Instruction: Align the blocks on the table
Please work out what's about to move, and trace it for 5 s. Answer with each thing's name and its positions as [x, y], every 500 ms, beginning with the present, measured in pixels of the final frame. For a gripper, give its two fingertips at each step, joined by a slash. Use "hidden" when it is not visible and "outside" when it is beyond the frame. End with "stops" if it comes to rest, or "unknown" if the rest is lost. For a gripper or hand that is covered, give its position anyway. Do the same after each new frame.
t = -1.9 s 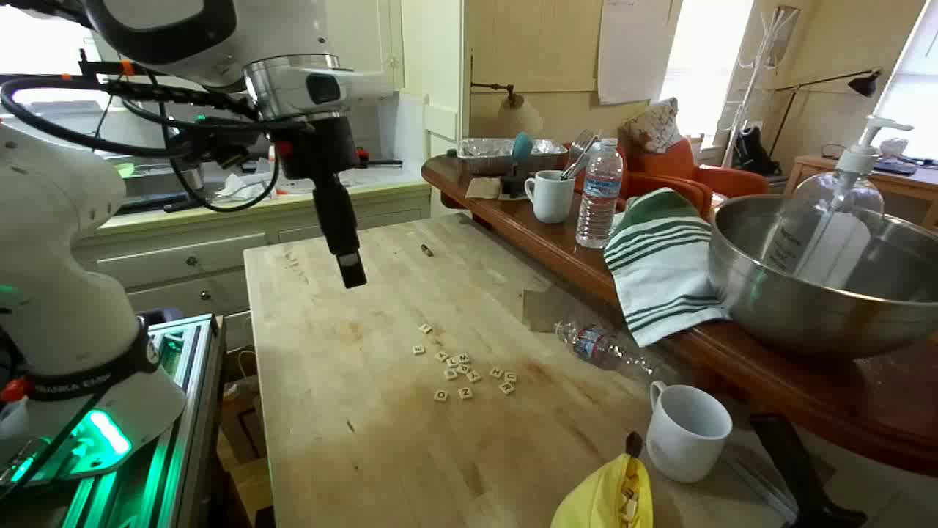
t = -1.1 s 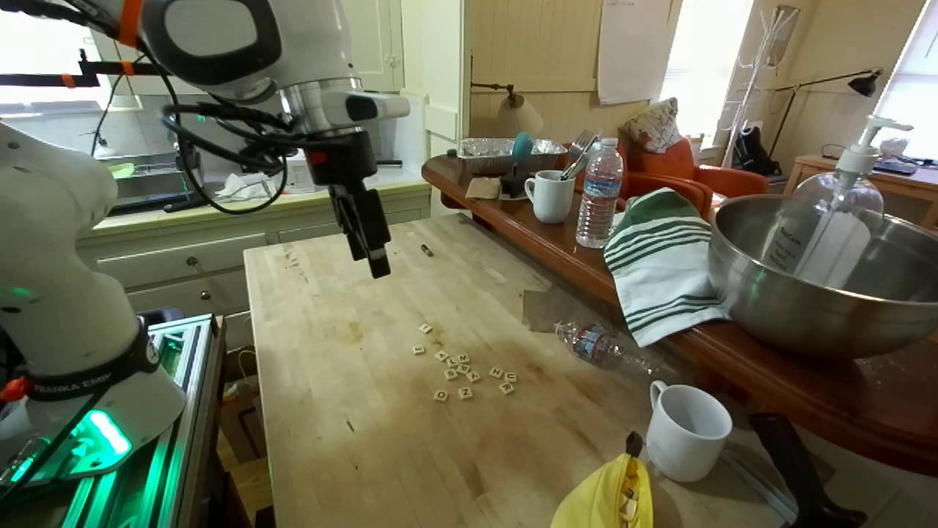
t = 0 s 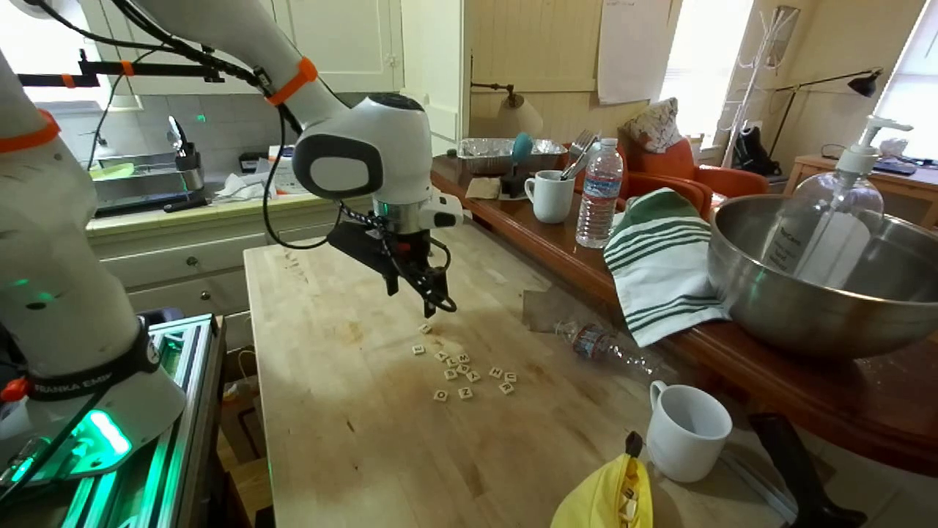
gripper: [429, 314]/[395, 295] [428, 318]/[395, 297] [432, 324]/[406, 306] [426, 329]/[418, 324] [427, 326]/[427, 326] [431, 324]/[431, 324] [434, 323]/[434, 323] [436, 322]/[436, 321] [427, 342]/[426, 342] stops

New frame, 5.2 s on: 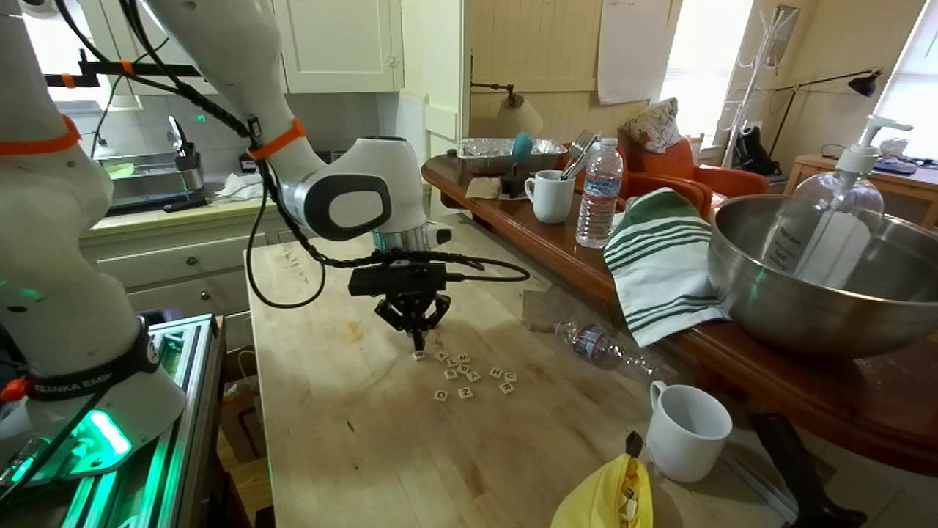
small cream letter tile: [419, 355] [419, 356] [419, 356] [419, 356] hidden hidden [421, 343] [421, 340] stops
gripper: [422, 347]/[421, 347] [424, 353]/[424, 353] [424, 353]/[423, 353] [421, 356]/[421, 356] [420, 355]/[420, 355] [420, 350]/[420, 350] [420, 345]/[420, 345] [419, 337]/[419, 336] [419, 331]/[419, 331] [426, 332]/[426, 332] [433, 327]/[433, 327]

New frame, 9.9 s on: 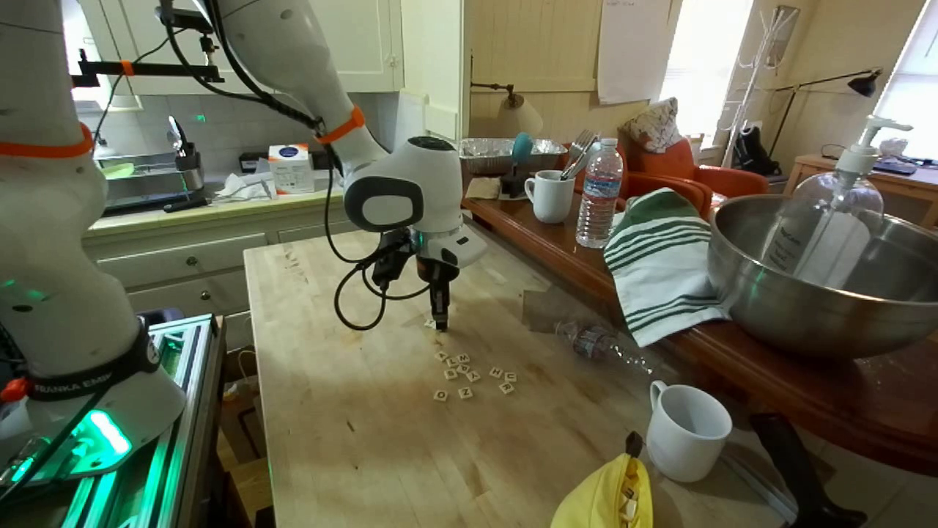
gripper: [442, 327]/[442, 327] [441, 326]/[441, 325] [441, 325]/[441, 325] [437, 326]/[437, 325] [438, 324]/[438, 324] [436, 327]/[436, 327] [438, 334]/[438, 334] [446, 342]/[446, 342] [452, 349]/[451, 349] stops

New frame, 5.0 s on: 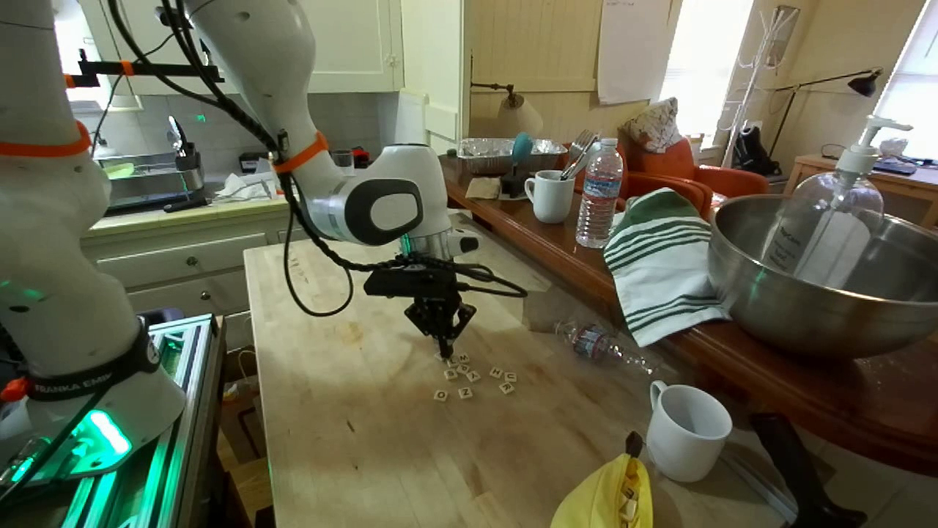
small cream letter tile: [441, 355] [441, 349] [441, 345] hidden [441, 331] [441, 330] stops
gripper: [449, 355]/[448, 355] [448, 350]/[448, 350] [446, 344]/[446, 343] [446, 337]/[445, 337] [448, 335]/[447, 335] [447, 334]/[447, 333] [445, 330]/[445, 329] stops

